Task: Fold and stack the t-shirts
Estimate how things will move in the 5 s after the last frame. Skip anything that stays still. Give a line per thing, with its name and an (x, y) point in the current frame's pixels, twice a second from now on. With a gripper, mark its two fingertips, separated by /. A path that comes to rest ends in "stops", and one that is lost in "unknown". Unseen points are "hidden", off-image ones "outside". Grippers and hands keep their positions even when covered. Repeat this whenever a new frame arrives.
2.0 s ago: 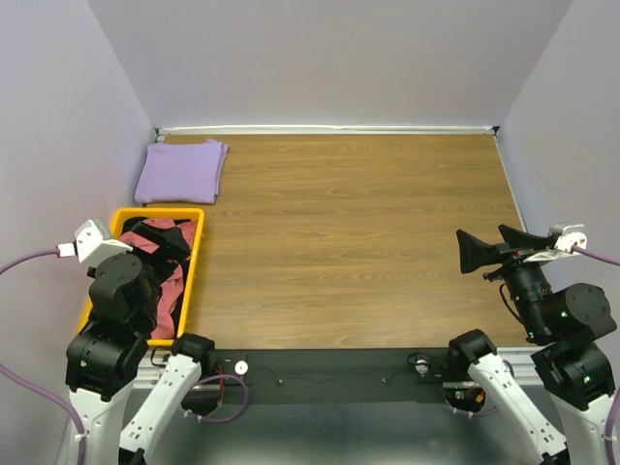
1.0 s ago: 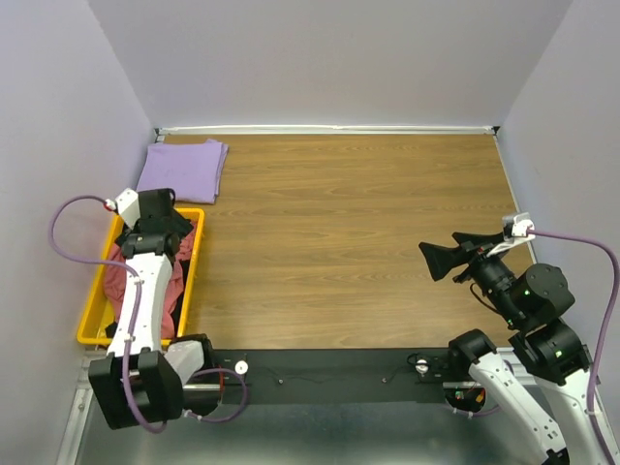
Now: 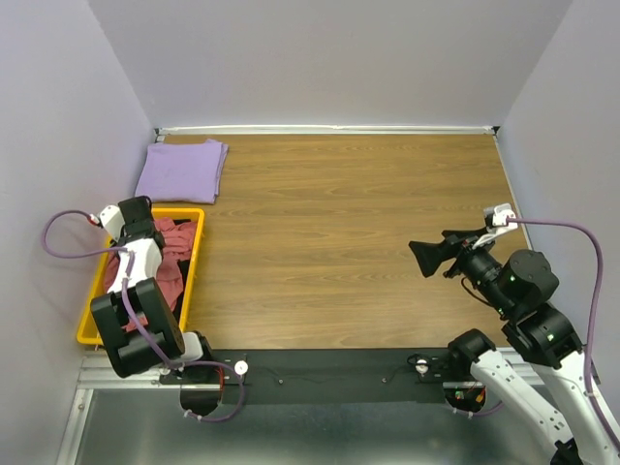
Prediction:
coral red t-shirt: (150, 274) (134, 252) (184, 184) (397, 176) (420, 219) (420, 219) (420, 219) (407, 211) (341, 173) (341, 162) (336, 200)
robot's left gripper: (141, 258)/(143, 255) (99, 186)/(99, 186) (179, 126)/(179, 126) (344, 124)/(379, 123) (330, 203)/(359, 205) (326, 206)/(348, 208) (344, 212)/(362, 215) (344, 213)/(344, 213) (248, 130)/(248, 130) (215, 109)/(215, 109) (257, 123)/(266, 123)
robot's right gripper: (412, 240)/(441, 231) (407, 237)/(436, 229) (409, 234)/(438, 226) (425, 230)/(455, 223) (413, 219)/(444, 226) (405, 231)/(428, 240) (395, 249)/(415, 257) (403, 248)/(403, 248) (453, 164)/(453, 164) (512, 127)/(512, 127) (482, 171)/(482, 171)

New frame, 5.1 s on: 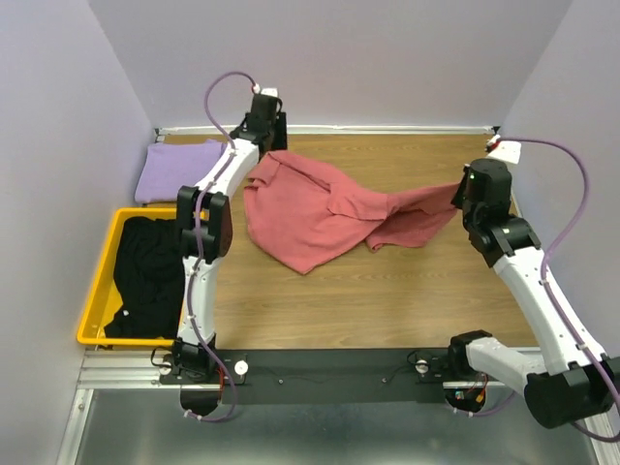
coral red t-shirt: (334, 210) (337, 207) (338, 206) (338, 203) (335, 205) (330, 212) (329, 213) (329, 213) (338, 198) (348, 178) (348, 199)
robot's left gripper: (261, 142)/(280, 142) (264, 187)/(287, 185) (274, 254)/(296, 248) (292, 242)/(292, 242) (263, 210)/(289, 211) (257, 249)/(282, 244) (257, 275)/(278, 268) (265, 277)/(280, 273) (274, 276)/(274, 276) (235, 127)/(235, 127) (154, 53)/(154, 53)
robot's right gripper: (468, 184)/(468, 184) (442, 197)/(442, 197) (432, 211)/(432, 211) (433, 212)/(433, 212) (438, 211)/(438, 211) (437, 211)/(437, 211) (436, 211)/(436, 211) (436, 211)/(436, 211) (437, 211)/(437, 211) (454, 160)/(454, 160) (525, 53)/(525, 53)

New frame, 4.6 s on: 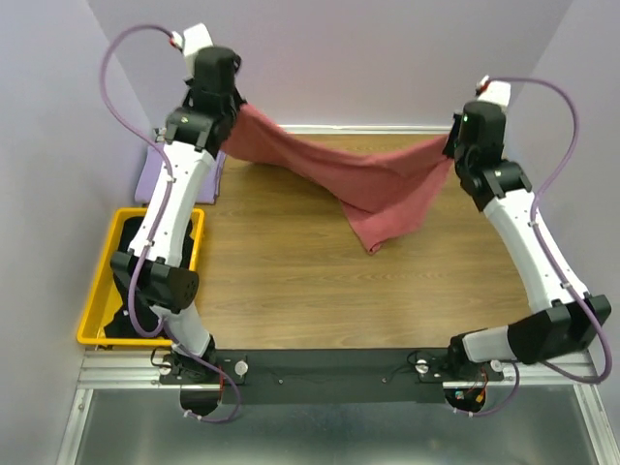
coral red t-shirt: (351, 174) (347, 205) (344, 236) (341, 265) (336, 256) (333, 253) (330, 253) (327, 258) (326, 261) (324, 264) (322, 266)
robot's left gripper: (223, 93)/(223, 93) (130, 55)/(130, 55) (101, 49)/(101, 49) (246, 146)/(246, 146) (257, 168)/(257, 168) (247, 158)/(247, 158) (241, 156)/(241, 156) (237, 169)/(237, 169) (235, 181)/(235, 181) (228, 190)/(228, 190) (221, 185)/(221, 185)
robot's right gripper: (459, 135)/(459, 135) (557, 50)/(557, 50) outside (461, 119)/(461, 119) (435, 166)/(435, 166) (435, 162)/(435, 162) (437, 177)/(437, 177) (426, 208)/(426, 208) (419, 223)/(419, 223) (424, 250)/(424, 250) (425, 242)/(425, 242)

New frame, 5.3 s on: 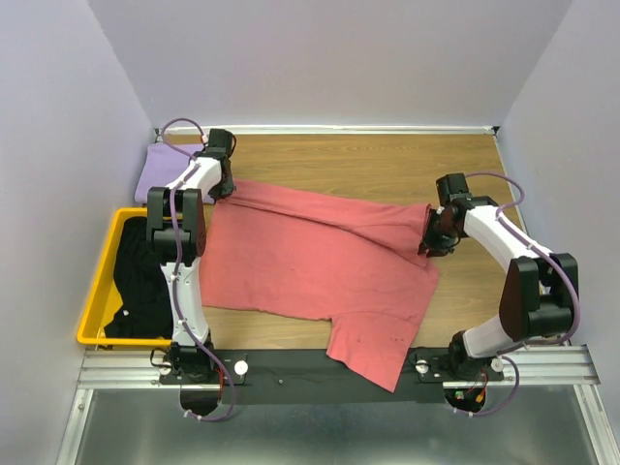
coral red t-shirt: (322, 266) (322, 266) (322, 266) (332, 258) (346, 247) stops
robot's left gripper: (217, 198)/(221, 197) (206, 188)/(226, 184) (226, 187)/(239, 185) (234, 188)/(240, 187) (240, 185)/(251, 182) (223, 182)/(241, 175) (232, 192)/(249, 186) (241, 219)/(260, 216) (239, 228)/(259, 226) stops
robot's right gripper: (420, 252)/(426, 255) (426, 218)/(441, 226) (421, 208)/(429, 214) (435, 206)/(435, 206) (441, 184)/(443, 185) (435, 170)/(445, 175) (391, 218)/(403, 220) (389, 216)/(399, 216) (393, 205)/(403, 204) stops

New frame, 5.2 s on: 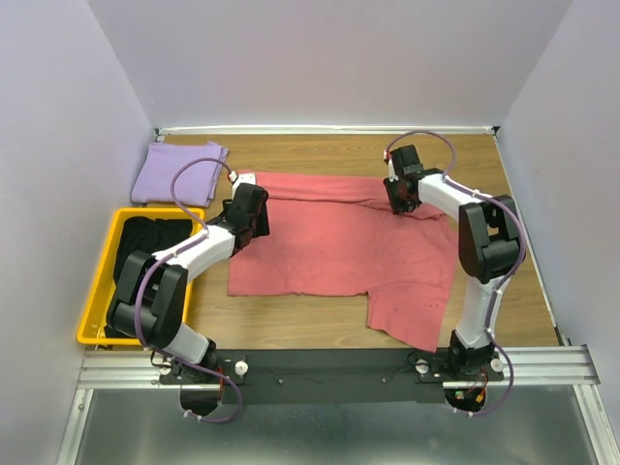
robot's right gripper: (396, 211)/(403, 209) (401, 212)/(401, 212) (404, 198)/(404, 198) (408, 179)/(409, 179) (394, 191)/(399, 189) (383, 204)/(389, 202) (387, 203)/(392, 201) (390, 201)/(395, 199) (394, 204)/(399, 202) stops

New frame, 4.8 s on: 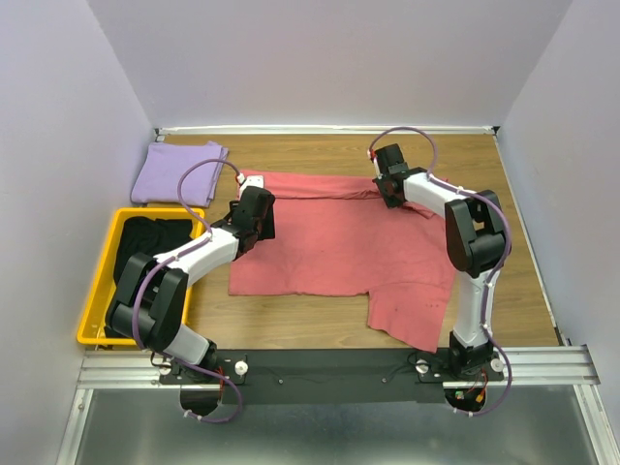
robot's left gripper: (248, 228)/(267, 227) (248, 229)/(267, 228) (249, 229)/(268, 229) (257, 224)/(277, 224) (329, 195)/(348, 198) (363, 206)/(380, 209) (364, 214)/(381, 217) (368, 216)/(381, 218) (372, 224)/(378, 225) (376, 226)/(376, 226) (374, 221)/(374, 221)
robot's right gripper: (396, 202)/(396, 202) (397, 211)/(397, 211) (376, 222)/(376, 222) (378, 222)/(385, 222) (435, 223)/(442, 228) (436, 215)/(442, 220) (434, 218)/(437, 220) (437, 218)/(437, 218) (435, 219)/(435, 219) (436, 221)/(436, 221) (437, 231)/(437, 231)

